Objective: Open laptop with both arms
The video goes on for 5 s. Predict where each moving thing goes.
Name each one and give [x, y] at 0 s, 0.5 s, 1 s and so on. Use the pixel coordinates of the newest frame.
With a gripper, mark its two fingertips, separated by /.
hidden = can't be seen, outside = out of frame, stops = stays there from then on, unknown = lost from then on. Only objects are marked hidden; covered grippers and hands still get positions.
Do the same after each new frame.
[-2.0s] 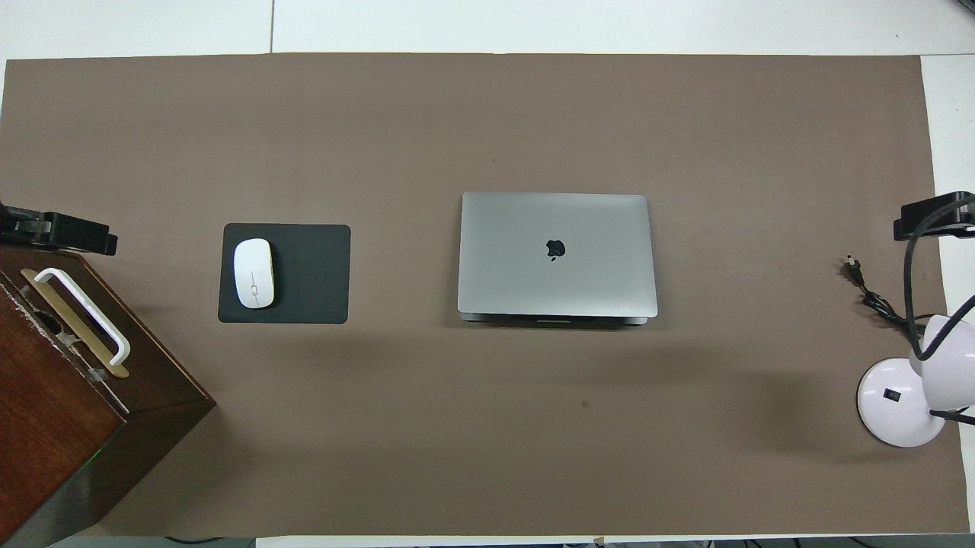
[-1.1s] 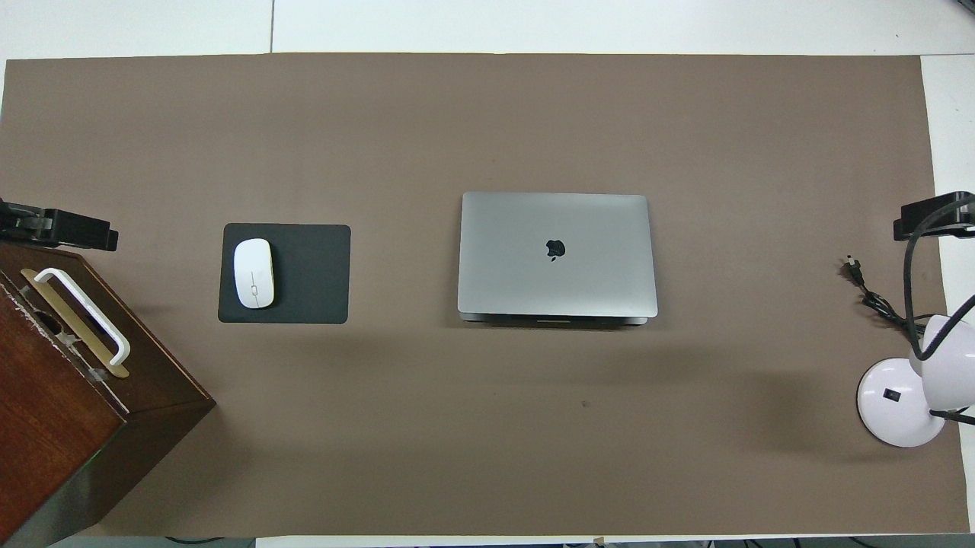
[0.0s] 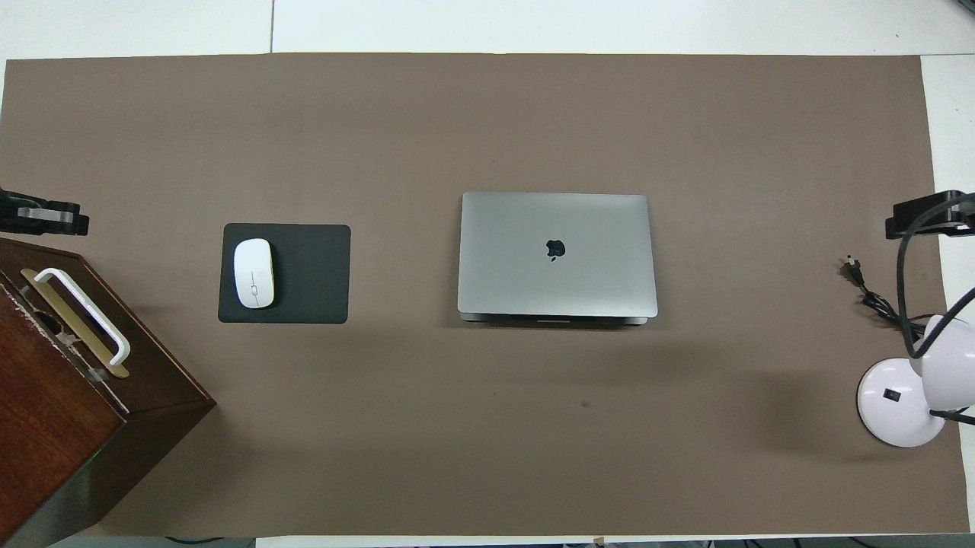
robot's left gripper: [79, 224]/[77, 224] [127, 234]/[126, 233] [216, 284]/[215, 284] [275, 310]/[275, 310] [318, 308]/[317, 308] [377, 310]/[377, 310] [412, 318]/[412, 317] [439, 319]/[438, 319] [465, 322]/[465, 321] [472, 315]/[471, 314] [474, 308]/[473, 308]
robot's right gripper: outside/[894, 227] [886, 231]/[817, 223] [791, 264]/[746, 242] [696, 304]/[663, 275] [650, 341]/[625, 303] [650, 333]/[637, 288] [632, 335]/[622, 290] [631, 328]/[625, 286] [619, 331]/[613, 290] [593, 344]/[585, 304] [586, 333]/[577, 293]

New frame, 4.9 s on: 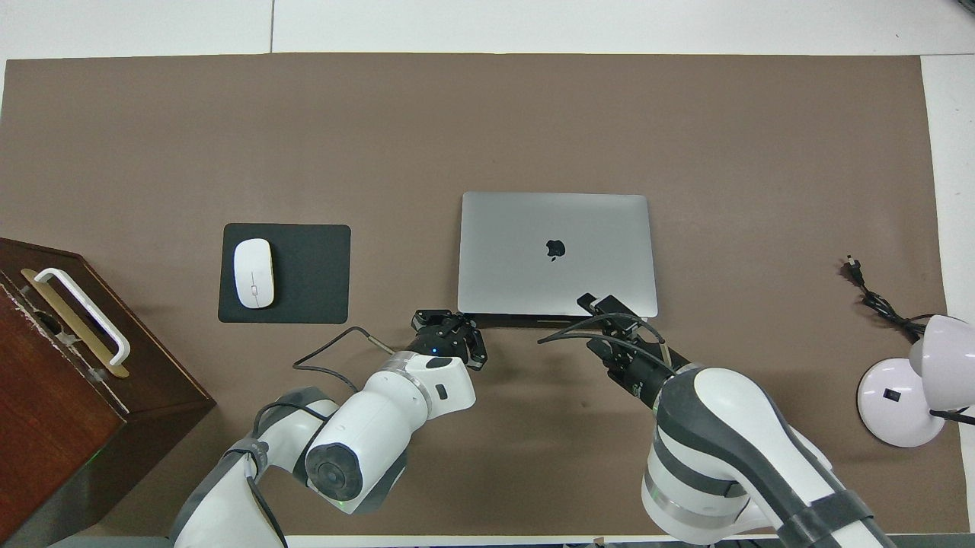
silver laptop: [558, 257] [558, 257] [558, 257] [558, 257] [558, 257] [558, 257] [558, 257] [559, 257] [559, 256] [558, 251] [559, 231]
robot's right gripper: [588, 338]/[580, 298] [583, 316]/[574, 275] [584, 297]/[575, 256] [577, 310]/[568, 269] [564, 326]/[554, 284] [565, 320]/[555, 278] [572, 293]/[563, 251] [561, 279]/[551, 236] [551, 232]/[539, 189] [550, 191]/[534, 147] [565, 143]/[551, 96]

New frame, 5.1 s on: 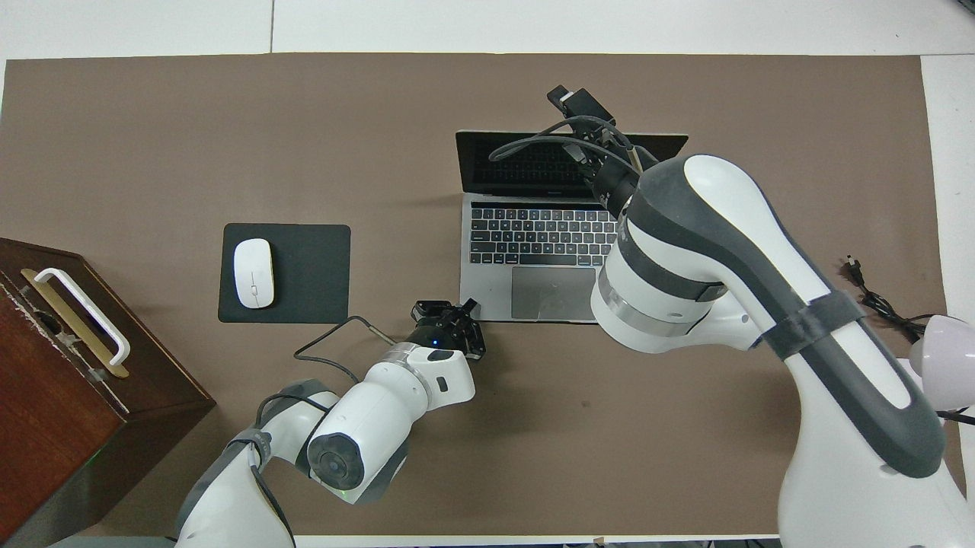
robot's left gripper: [472, 302]/[472, 301] [472, 301]/[472, 301] [463, 294]/[463, 294] [458, 284]/[457, 284] [428, 291]/[427, 290] [373, 305]/[373, 305] [321, 309]/[289, 298] [209, 290]/[135, 282] [112, 269]/[26, 268] [90, 252]/[5, 254] [91, 250]/[8, 253]
robot's right gripper: [567, 139]/[553, 92] [567, 131]/[553, 84] [554, 115]/[541, 64] [560, 100]/[537, 53] [597, 55]/[561, 21] [640, 32]/[593, 10] [692, 40]/[635, 30] [728, 114]/[659, 114] [765, 192]/[687, 194] [799, 252]/[719, 254] [914, 267]/[832, 258]

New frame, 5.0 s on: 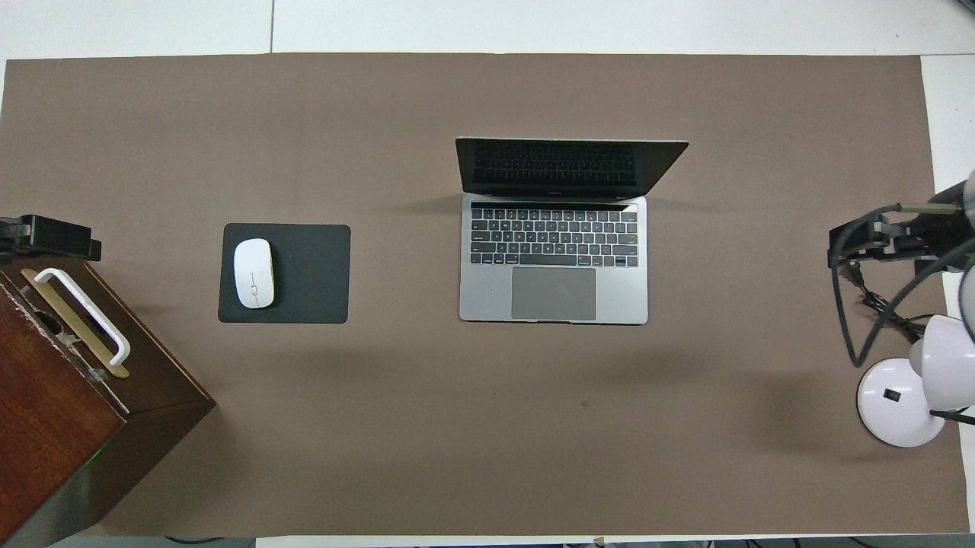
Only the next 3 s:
robot's right gripper: [917, 267]/[834, 258] outside/[895, 253] [973, 242]/[886, 234] [943, 229]/[854, 227] [958, 231]/[870, 226] [957, 233]/[868, 228] unknown

